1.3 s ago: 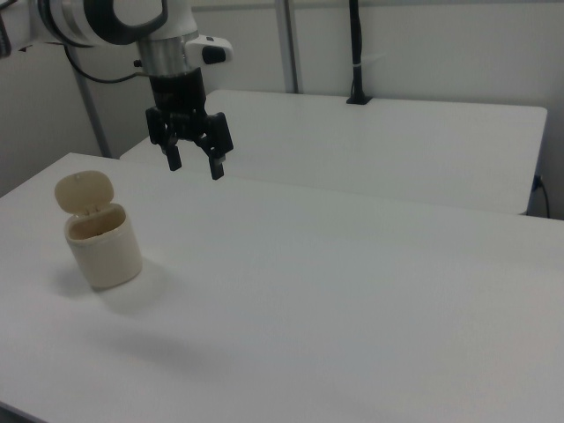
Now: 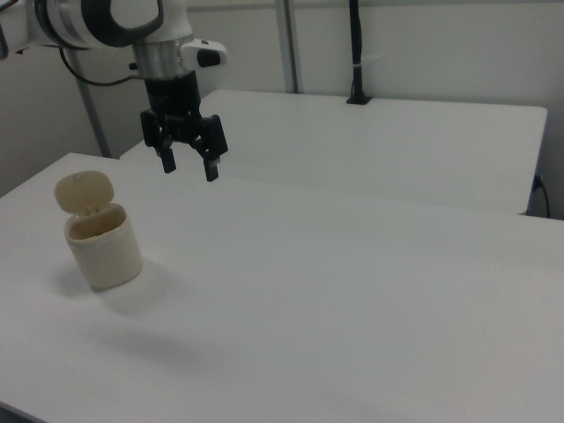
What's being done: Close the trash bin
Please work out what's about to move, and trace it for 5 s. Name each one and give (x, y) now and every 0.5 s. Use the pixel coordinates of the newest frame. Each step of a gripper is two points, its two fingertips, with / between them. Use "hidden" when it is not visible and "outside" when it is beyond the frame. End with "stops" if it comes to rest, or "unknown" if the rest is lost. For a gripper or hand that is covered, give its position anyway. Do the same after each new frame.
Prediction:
cream trash bin lid: (85, 192) (85, 192) (85, 192) (85, 192) (85, 192) (85, 192) (85, 193) (87, 198) (91, 210) (93, 214) (94, 218)
gripper: (214, 179)/(175, 172) (217, 184)/(177, 177) (196, 175)/(162, 174) (127, 162)/(126, 162) (90, 137)/(90, 138) (84, 152)/(84, 152) (85, 165)/(85, 165) (85, 188)/(85, 188) (105, 207)/(104, 207) (103, 226)/(102, 227) (103, 226)/(103, 226)

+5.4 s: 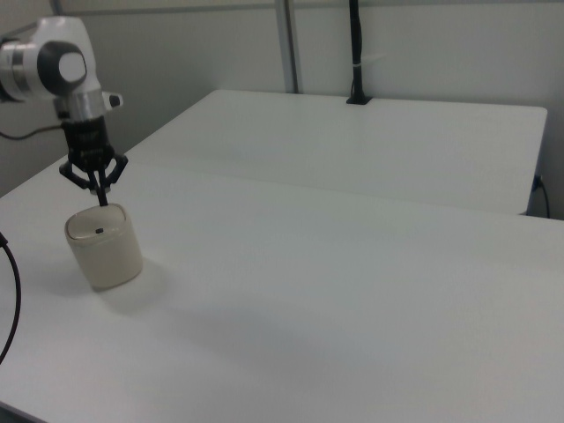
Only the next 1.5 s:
gripper: (106, 206)/(105, 206) (169, 177)/(145, 177) (224, 175)/(178, 172) (233, 168)/(197, 158)

